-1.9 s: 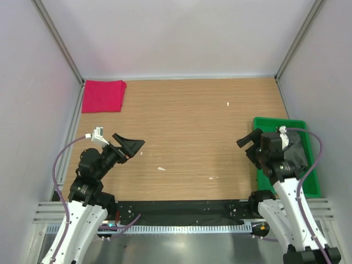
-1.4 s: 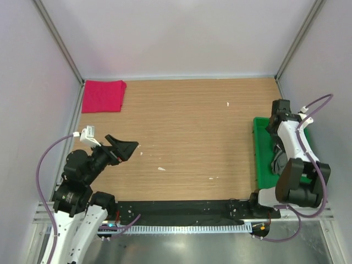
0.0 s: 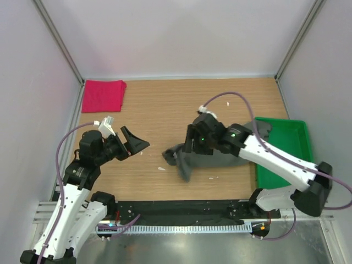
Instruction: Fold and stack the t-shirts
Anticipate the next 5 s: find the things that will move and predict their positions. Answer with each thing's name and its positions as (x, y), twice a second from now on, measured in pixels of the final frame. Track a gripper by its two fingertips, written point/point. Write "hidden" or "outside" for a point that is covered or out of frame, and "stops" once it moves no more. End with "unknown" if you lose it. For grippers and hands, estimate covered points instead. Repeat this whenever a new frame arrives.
dark grey t-shirt: (217, 151) (213, 158) (212, 160) (182, 153) (176, 152) (177, 151) (178, 149) (169, 148) (191, 175) stops
robot's left gripper: (137, 149)/(149, 143) (153, 160)/(166, 153) (163, 151)/(163, 151) (129, 147)/(131, 146) (123, 171)/(136, 160) (133, 179)/(137, 175) (134, 156)/(134, 156) (99, 132)/(99, 132) (120, 121)/(135, 118) (154, 162)/(163, 161) (158, 175)/(167, 175)
robot's right gripper: (185, 149)/(197, 150) (222, 134)/(235, 138) (224, 136)/(238, 139) (223, 141)/(236, 144) (223, 161)/(234, 163) (223, 167)/(229, 168) (228, 160)/(228, 160) (249, 133)/(249, 133) (226, 129)/(234, 132) (230, 148)/(240, 152) (237, 143)/(247, 147)

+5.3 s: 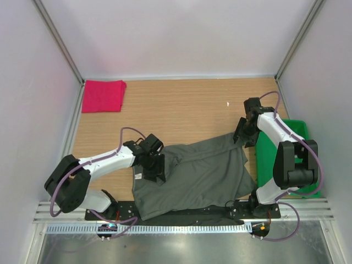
dark grey t-shirt: (191, 175) (191, 175) (191, 175) (191, 175) (191, 175) (191, 175) (191, 175) (191, 175) (191, 166) (190, 155) (190, 155)
robot's left gripper: (157, 181)/(165, 180) (158, 181)/(163, 180) (153, 180)/(159, 179) (153, 183)/(160, 182) (156, 181)/(158, 181) (155, 181)/(159, 180) (156, 179)/(160, 178) (157, 180)/(162, 179) (153, 160)/(154, 159) (138, 150)/(148, 148) (137, 154)/(145, 153)
robot's right gripper: (236, 143)/(245, 147) (235, 143)/(244, 147) (235, 144)/(244, 148) (234, 144)/(243, 148) (234, 145)/(243, 148) (234, 145)/(243, 149) (234, 145)/(243, 149) (234, 145)/(243, 149) (232, 146)/(241, 150) (224, 155)/(234, 158) (218, 165)/(228, 166)

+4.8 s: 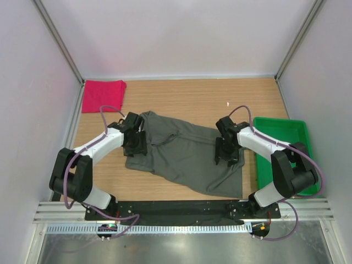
dark grey t-shirt: (190, 155) (190, 154) (190, 152) (176, 156) (174, 135) (176, 98) (177, 140) (178, 153) (178, 153) (176, 148) (171, 138)
robot's left gripper: (134, 156)/(145, 154) (142, 154)/(143, 154) (136, 144)/(137, 144) (128, 140)/(128, 140) (121, 124)/(121, 124) (131, 60)/(131, 60) (122, 143)/(134, 138) (127, 136)/(139, 131) (143, 128)/(148, 126) (145, 116)/(149, 114) (134, 108)/(145, 102)
robot's right gripper: (217, 163)/(228, 165) (219, 168)/(227, 169) (226, 159)/(226, 159) (228, 150)/(228, 150) (231, 125)/(231, 125) (231, 74)/(231, 74) (220, 140)/(228, 141) (223, 135)/(232, 137) (224, 119)/(227, 120) (221, 115)/(224, 116) (222, 96)/(231, 98)

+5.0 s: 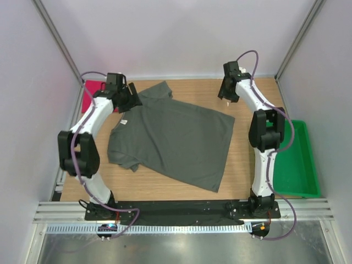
dark grey t-shirt: (171, 137) (171, 137) (175, 133) (182, 129) (182, 129) (182, 129) (182, 129) (183, 127) stops
robot's left gripper: (130, 109)/(142, 104) (105, 146)/(117, 139) (104, 148)/(115, 138) (121, 165)/(129, 155) (125, 164)/(132, 154) (122, 158)/(129, 148) (120, 159)/(128, 149) (121, 155)/(130, 146) (133, 161)/(141, 151) (147, 159)/(153, 153) (149, 156)/(153, 153)
robot's right gripper: (222, 99)/(231, 102) (209, 150)/(218, 151) (224, 144)/(232, 147) (219, 130)/(229, 131) (166, 170)/(173, 168) (158, 173)/(163, 173) (162, 170)/(162, 170) (159, 148)/(159, 148) (160, 133)/(160, 133) (161, 134)/(161, 134) (163, 134)/(163, 134)

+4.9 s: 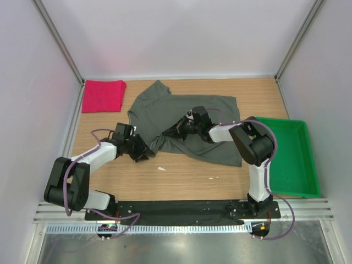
dark grey t-shirt: (184, 125) (184, 125) (184, 125) (183, 127) (182, 133) stops
robot's left gripper: (149, 158)/(153, 153) (149, 156)/(153, 152) (151, 156)/(151, 156) (142, 158)/(142, 158) (134, 176)/(137, 174) (134, 163)/(142, 158) (136, 155)/(141, 152) (127, 148)/(134, 144) (129, 155)/(135, 151) (134, 156)/(138, 153) (135, 157)/(139, 153)
robot's right gripper: (163, 134)/(163, 134) (163, 135)/(163, 135) (164, 137)/(164, 137) (171, 156)/(171, 156) (175, 180)/(176, 180) (192, 154)/(198, 153) (210, 149)/(217, 149) (208, 149)/(218, 148) (150, 158)/(157, 154) (152, 169)/(156, 166) (159, 177)/(163, 174)

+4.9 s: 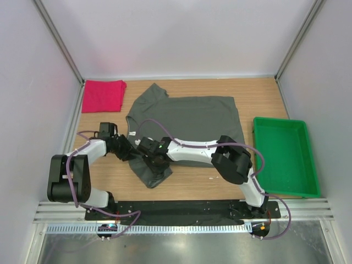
dark grey t-shirt: (180, 133) (180, 133) (180, 134) (180, 134) (180, 134) (180, 134) (180, 134) (179, 134) (178, 134) (179, 128) (180, 123)
robot's left gripper: (135, 157)/(138, 153) (132, 157)/(137, 152) (136, 166)/(139, 161) (131, 152)/(135, 148) (134, 156)/(137, 152) (125, 151)/(130, 146) (128, 160)/(132, 155) (120, 154)/(126, 146) (131, 128)/(140, 120) (138, 115)/(146, 110) (137, 110)/(147, 104)
robot's right gripper: (156, 175)/(160, 172) (163, 177)/(169, 173) (163, 172)/(168, 169) (160, 172)/(165, 169) (149, 188)/(152, 186) (155, 177)/(159, 175) (155, 176)/(159, 174) (166, 160)/(176, 158) (199, 116)/(213, 117) (212, 109)/(226, 110) (216, 100)/(231, 103)

